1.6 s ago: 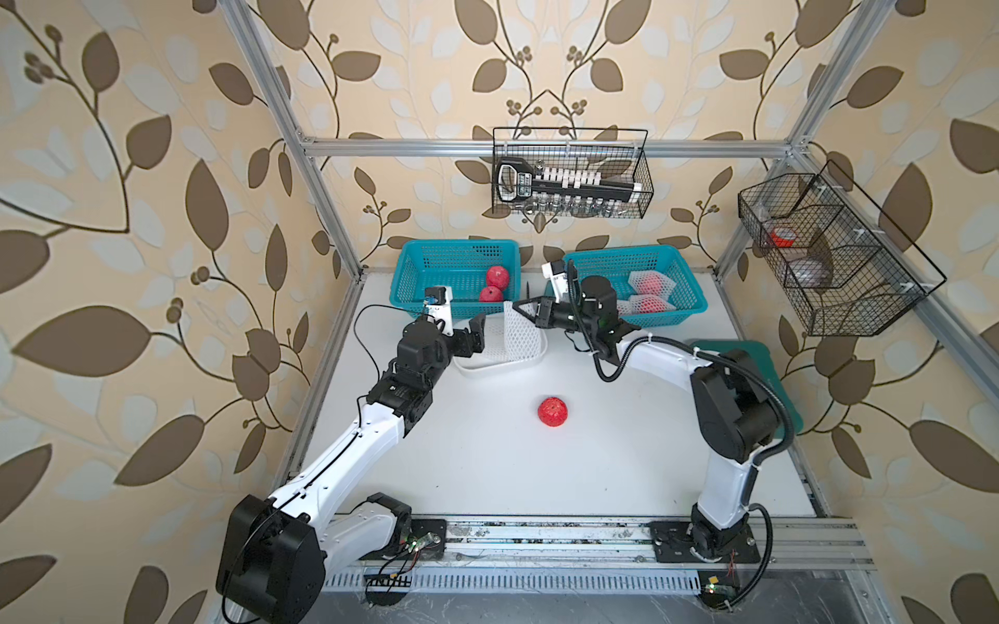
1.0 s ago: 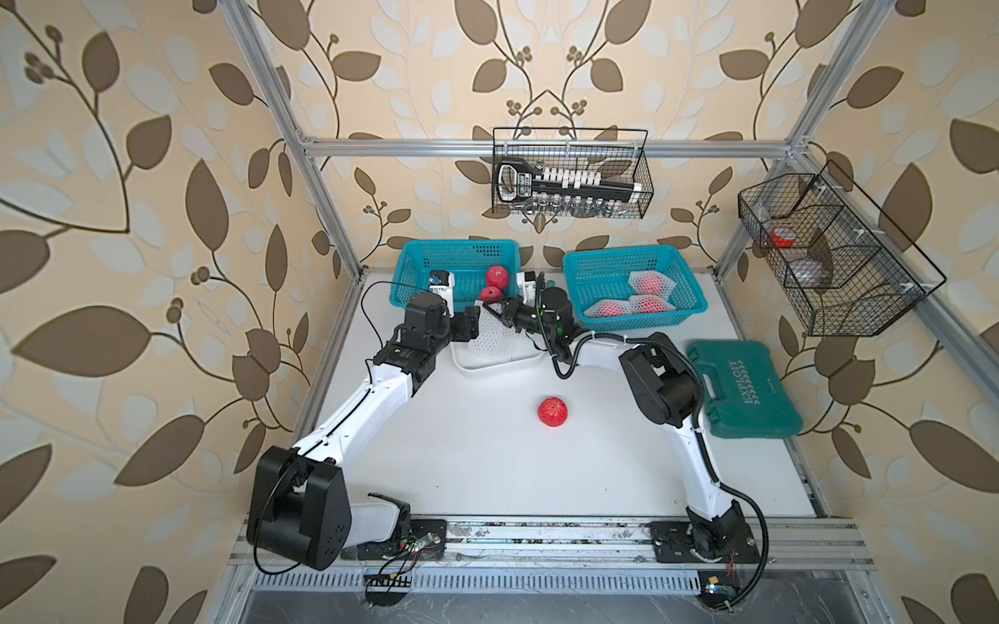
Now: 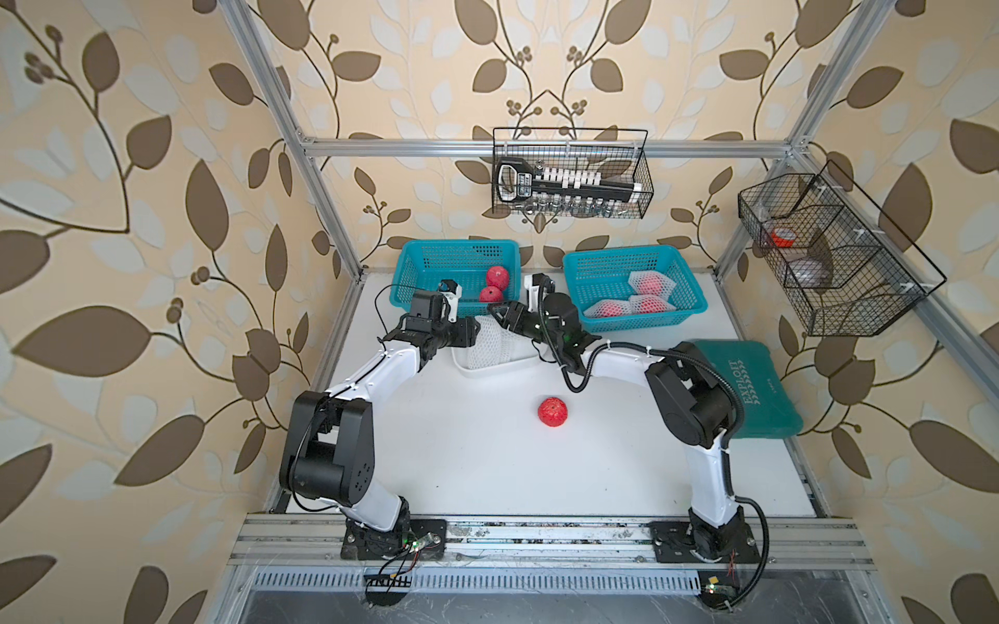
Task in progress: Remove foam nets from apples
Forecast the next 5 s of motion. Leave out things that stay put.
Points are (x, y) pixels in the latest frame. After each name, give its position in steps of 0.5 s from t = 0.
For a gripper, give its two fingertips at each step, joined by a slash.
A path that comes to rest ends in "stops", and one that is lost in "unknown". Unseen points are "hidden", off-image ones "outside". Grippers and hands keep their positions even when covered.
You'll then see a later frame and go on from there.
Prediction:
deep red apple: (553, 412) (553, 412) (553, 412) (553, 412) (553, 412) (553, 412) (553, 412) (553, 412) (553, 412) hidden (528, 315)
robot's left gripper: (457, 326)/(479, 327) (472, 327)/(490, 329) (484, 331)/(501, 334) (486, 333)/(506, 336) (487, 336)/(508, 342) (480, 334)/(511, 344) (474, 308)/(511, 318) (525, 353)/(559, 375) (538, 395)/(568, 418) (546, 402)/(562, 415) (517, 309)/(537, 317)
robot's right gripper: (489, 306)/(501, 311) (519, 299)/(532, 299) (546, 333)/(564, 329) (563, 375)/(583, 367) (569, 368)/(593, 359) (571, 366)/(598, 358) (573, 365)/(602, 356) (598, 356)/(631, 352) (598, 362)/(631, 359) stops

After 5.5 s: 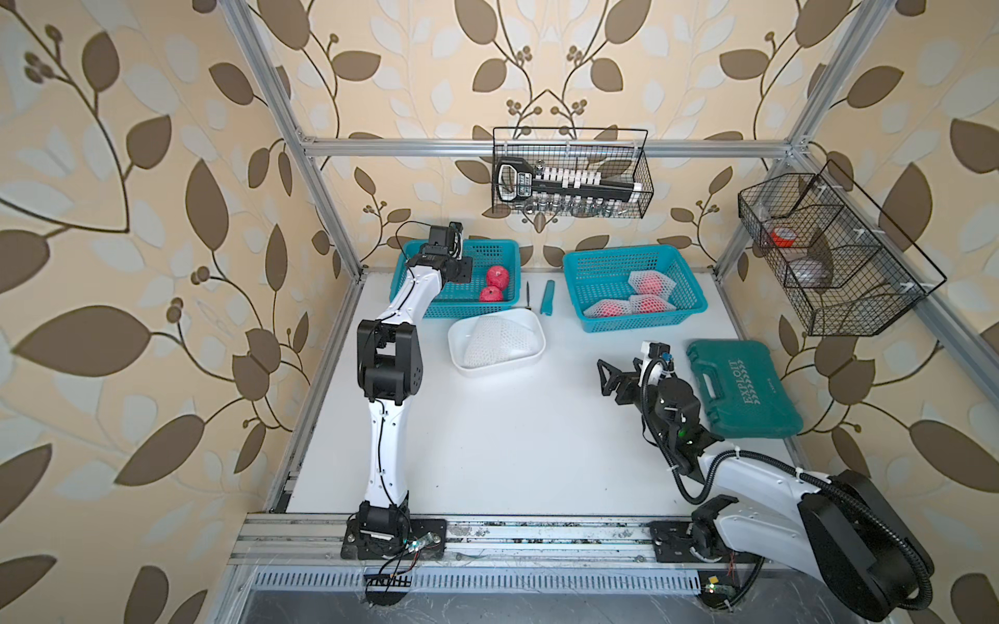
pinkish red apple: (649, 284) (649, 284) (649, 284) (649, 284) (649, 284) (649, 284) (649, 284) (646, 283) (646, 281) (652, 264) (667, 251)
white foam net: (651, 284) (651, 284) (651, 284) (651, 284) (651, 284) (651, 284) (651, 284) (647, 281) (646, 279) (651, 262) (665, 248)
robot's left gripper: (454, 267)/(471, 269) (456, 266)/(476, 269) (452, 266)/(481, 270) (431, 257)/(468, 256) (507, 338)/(543, 350) (512, 349)/(547, 362) (514, 358)/(548, 372) (515, 358)/(549, 373) (516, 356)/(549, 372) (523, 348)/(556, 367) (542, 339)/(571, 368)
robot's right gripper: (599, 362)/(633, 361) (599, 362)/(633, 361) (604, 344)/(639, 342) (625, 277)/(656, 286) (627, 263)/(659, 269) (630, 275)/(662, 272) (635, 277)/(665, 269) (632, 281)/(659, 273) (634, 278)/(653, 273) (641, 258)/(661, 254) (654, 246)/(675, 242)

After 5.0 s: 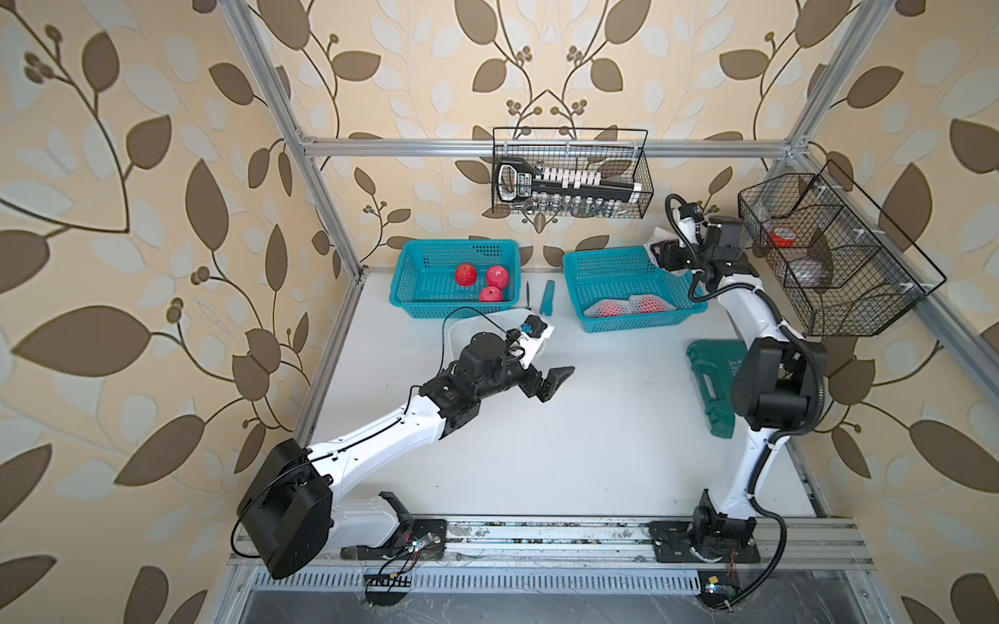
pinkish red apple: (667, 251) (638, 291) (584, 355) (559, 394) (559, 405) stops
white foam net: (665, 248) (638, 288) (581, 353) (557, 392) (558, 402) stops
robot's left gripper: (542, 339)/(571, 368) (535, 352)/(564, 380) (505, 362)/(535, 387) (506, 371)/(535, 395) (506, 376)/(535, 399) (500, 375)/(531, 396) (497, 374)/(528, 395) (487, 380)/(519, 401) (485, 386)/(517, 407) (483, 390)/(515, 410) (479, 390)/(512, 408)
robot's right gripper: (654, 246)/(675, 242) (614, 290)/(633, 281) (551, 375)/(563, 357) (546, 400)/(559, 386) (544, 406)/(562, 389) (545, 386)/(571, 368) (540, 391)/(563, 375) (525, 407)/(546, 382) (532, 415)/(551, 389) (537, 409)/(542, 401) (532, 406)/(533, 404)

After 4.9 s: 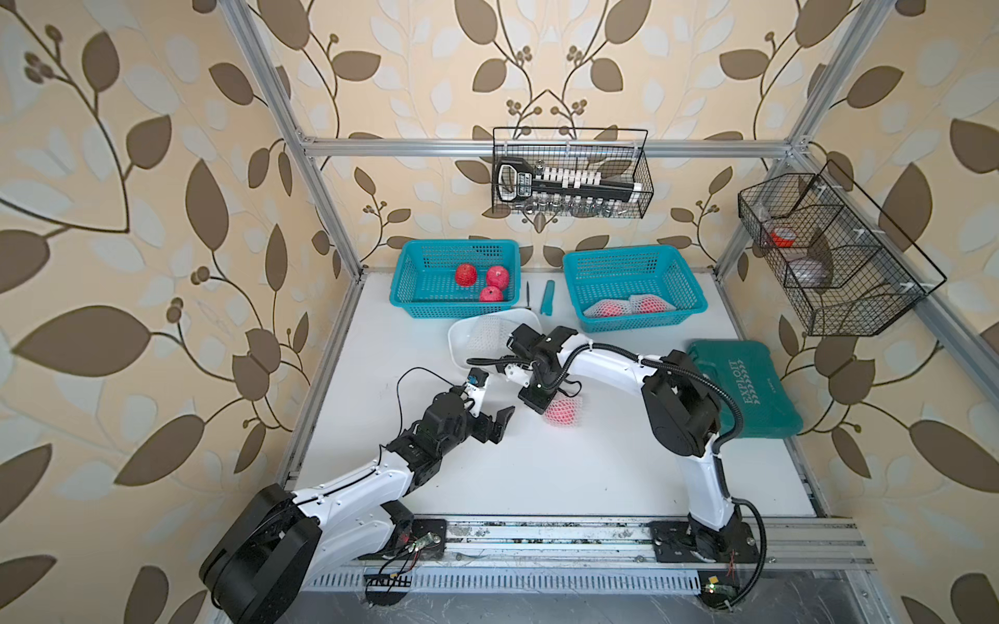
white foam net: (560, 409) (551, 402) (545, 397) (539, 385) (513, 344) (504, 330) (505, 335) stops
robot's left gripper: (479, 391)/(512, 409) (475, 386)/(510, 402) (480, 380)/(514, 396) (482, 372)/(516, 388) (427, 314)/(465, 312) (456, 309)/(481, 310) (479, 329)/(499, 333) (491, 327)/(510, 333) (493, 328)/(513, 334) (496, 334)/(515, 341) (496, 337)/(516, 344)
robot's right gripper: (533, 407)/(534, 406) (534, 385)/(535, 384) (528, 372)/(529, 371) (528, 356)/(528, 354) (510, 289)/(511, 289) (491, 313)/(492, 314) (501, 309)/(502, 309) (504, 312)/(510, 315) (518, 284)/(530, 289) (543, 306)/(557, 305) (565, 376)/(588, 362)

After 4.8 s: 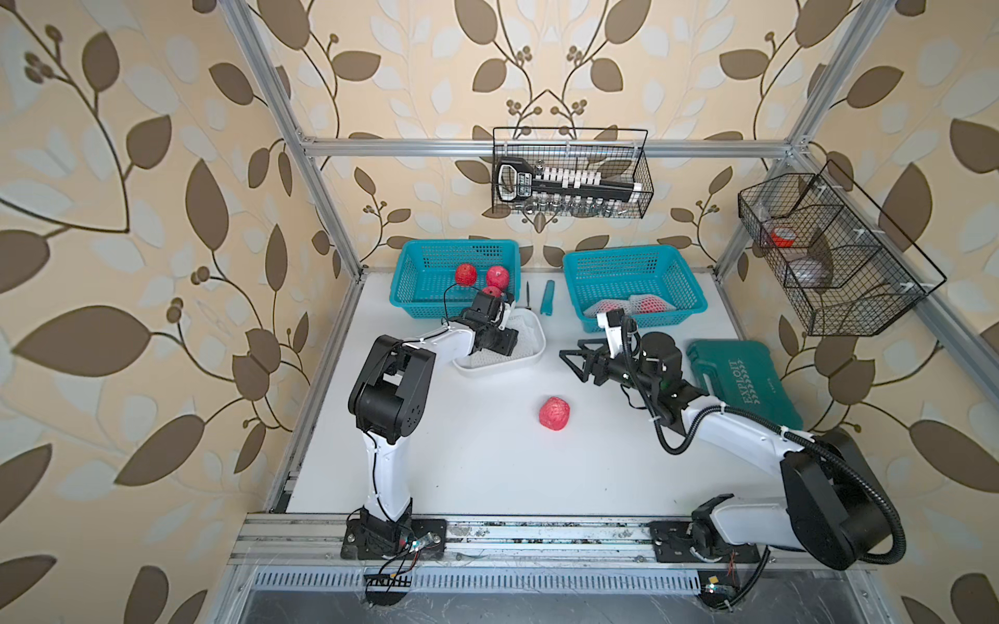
pinkish red apple: (554, 413) (554, 413) (554, 413) (554, 413) (555, 413) (556, 411) (555, 383) (555, 354) (532, 312) (485, 268) (455, 259)
robot's left gripper: (497, 336)/(516, 343) (495, 337)/(518, 345) (488, 316)/(521, 328) (516, 357)/(551, 374) (538, 400)/(569, 422) (543, 410)/(564, 425) (543, 407)/(561, 422) (546, 380)/(565, 394) (523, 311)/(544, 319) (474, 268)/(495, 271) (441, 261)/(461, 262)
robot's right gripper: (561, 354)/(578, 344) (568, 373)/(594, 357) (580, 365)/(609, 351) (590, 367)/(621, 352) (604, 392)/(636, 371) (586, 407)/(611, 379) (593, 396)/(623, 371) (603, 385)/(637, 367) stops

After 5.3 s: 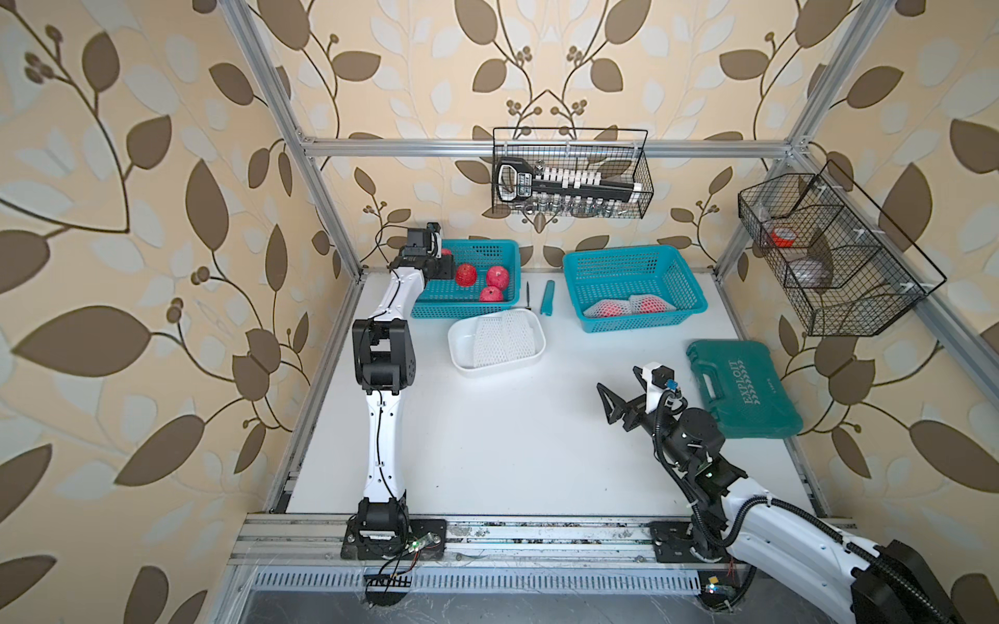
robot's left gripper: (436, 265)/(455, 265) (431, 273)/(461, 273) (414, 240)/(449, 237) (497, 288)/(534, 296) (517, 354)/(551, 370) (516, 363)/(550, 379) (519, 363)/(552, 378) (522, 365)/(555, 380) (523, 363)/(556, 377) stops
robot's right gripper: (598, 385)/(632, 370) (599, 385)/(633, 369) (600, 332)/(635, 328) (634, 257)/(666, 267) (613, 281)/(639, 285) (597, 301)/(626, 301) (596, 309)/(626, 305) (597, 313)/(621, 310) (598, 311)/(616, 309) (601, 295)/(619, 293) (603, 299)/(622, 298)

